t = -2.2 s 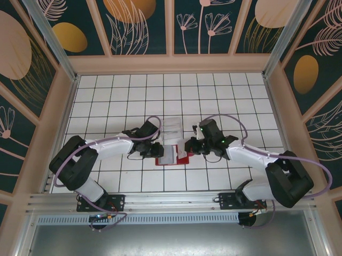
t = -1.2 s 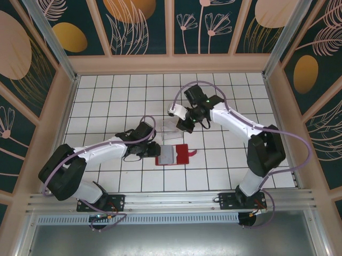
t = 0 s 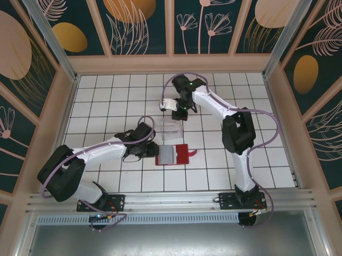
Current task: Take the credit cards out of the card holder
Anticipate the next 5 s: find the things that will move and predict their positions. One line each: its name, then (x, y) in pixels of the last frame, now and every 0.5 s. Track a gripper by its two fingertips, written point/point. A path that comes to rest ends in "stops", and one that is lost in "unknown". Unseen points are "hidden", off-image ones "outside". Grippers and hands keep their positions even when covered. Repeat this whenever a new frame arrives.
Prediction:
left gripper: (158, 151)/(158, 154) (158, 151)/(158, 154) (158, 151)/(158, 154) (157, 148)/(157, 151) (157, 145)/(157, 148) (153, 138)/(153, 141) (149, 136)/(149, 139) (148, 136)/(148, 139) (148, 137)/(148, 140) (152, 140)/(152, 143) (156, 143)/(156, 147)
right gripper: (174, 118)/(174, 119) (175, 118)/(175, 120) (175, 117)/(175, 118) (173, 114)/(175, 118) (171, 112)/(175, 117) (171, 128)/(174, 134) (164, 149)/(171, 151) (161, 156)/(167, 156) (161, 156)/(165, 156) (161, 156)/(165, 156) (165, 155)/(168, 155)

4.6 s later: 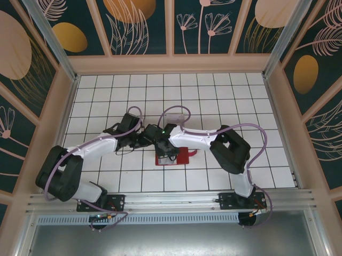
left gripper: (152, 141)/(152, 144) (157, 144)/(157, 147) (162, 143)/(162, 147) (162, 143)/(162, 146) (162, 144)/(162, 147) (162, 148)/(162, 151) stops
right gripper: (161, 156)/(165, 156) (166, 155)/(169, 155) (174, 156)/(177, 156) (177, 151)/(179, 153) (177, 148)/(179, 151) (174, 149)/(176, 153) (172, 150)/(173, 155) stops

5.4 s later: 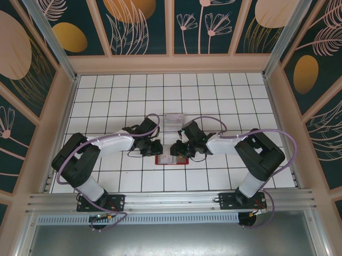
white card with red blossoms: (167, 155) (167, 154) (169, 153) (169, 153) (169, 154) (169, 154) (169, 154) (169, 154) (171, 153) (175, 152) (178, 148)
right gripper: (171, 150)/(173, 155) (172, 150)/(173, 155) (174, 150)/(175, 155) (174, 150)/(175, 154) (173, 150)/(174, 154) (173, 150)/(174, 154) (172, 150)/(173, 154) (173, 151)/(174, 153) (176, 151)/(176, 153) (179, 150)/(179, 152) (181, 146)/(181, 148)

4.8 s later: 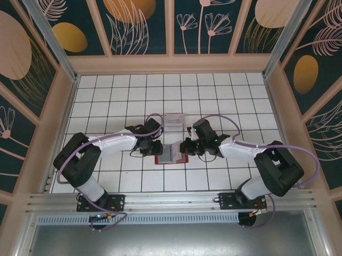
white card with red blossoms: (177, 151) (178, 142) (174, 127) (174, 120) (173, 113) (172, 114) (173, 117) stops
left gripper: (161, 150)/(161, 154) (160, 146)/(160, 149) (160, 146)/(160, 149) (158, 148)/(158, 151) (156, 149)/(156, 152) (156, 149)/(156, 153) (156, 149)/(156, 153) (156, 149)/(156, 153) (156, 148)/(156, 152) (157, 144)/(157, 147) (153, 138)/(153, 141)
right gripper: (181, 149)/(181, 151) (181, 141)/(181, 143) (178, 127)/(179, 129) (177, 119)/(178, 121) (176, 112)/(177, 114) (175, 113)/(175, 114) (175, 116)/(176, 118) (175, 115)/(176, 119) (172, 112)/(176, 117) (172, 117)/(175, 123) (171, 128)/(173, 135)

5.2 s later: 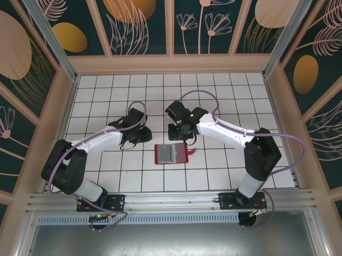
left gripper: (151, 136)/(151, 139) (147, 137)/(147, 140) (144, 138)/(144, 141) (142, 138)/(142, 141) (144, 139)/(144, 142) (152, 141)/(152, 145) (160, 146)/(160, 149) (168, 148)/(168, 151) (175, 148)/(175, 151) (169, 148)/(169, 152) (161, 149)/(161, 153)
right gripper: (169, 133)/(172, 140) (164, 141)/(168, 145) (160, 149)/(165, 150) (156, 154)/(162, 154) (158, 154)/(162, 154) (161, 154)/(164, 154) (167, 153)/(169, 152) (173, 150)/(176, 150) (178, 147)/(181, 148) (176, 148)/(178, 152) (176, 150)/(178, 156)

